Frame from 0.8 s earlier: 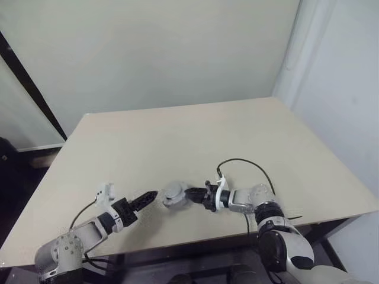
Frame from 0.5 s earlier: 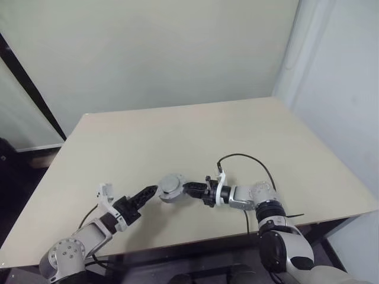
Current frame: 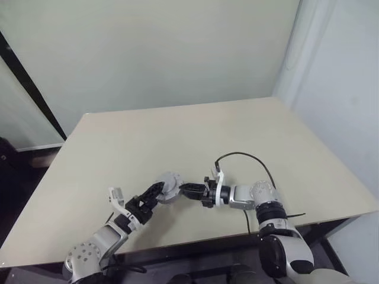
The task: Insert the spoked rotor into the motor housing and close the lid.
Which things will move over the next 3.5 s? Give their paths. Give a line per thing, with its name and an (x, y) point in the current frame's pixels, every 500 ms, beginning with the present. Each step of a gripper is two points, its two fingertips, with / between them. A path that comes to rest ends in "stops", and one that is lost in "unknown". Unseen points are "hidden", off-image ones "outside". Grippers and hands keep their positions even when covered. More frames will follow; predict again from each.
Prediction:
gray round motor housing: (169, 188) (166, 193) (171, 191) (160, 184) (132, 180) (117, 184) (112, 189) (109, 192)
left gripper: (164, 182)/(160, 196) (168, 181)/(164, 194) (168, 181)/(165, 192) (156, 175)/(154, 184) (133, 173)/(131, 181) (120, 176)/(119, 185) (112, 183)/(112, 191) (123, 174)/(137, 181)
right gripper: (179, 187)/(180, 192) (178, 187)/(180, 192) (182, 175)/(188, 183) (190, 170)/(185, 176) (197, 170)/(183, 183) (199, 173)/(187, 193) (199, 175)/(188, 196) (206, 171)/(194, 190)

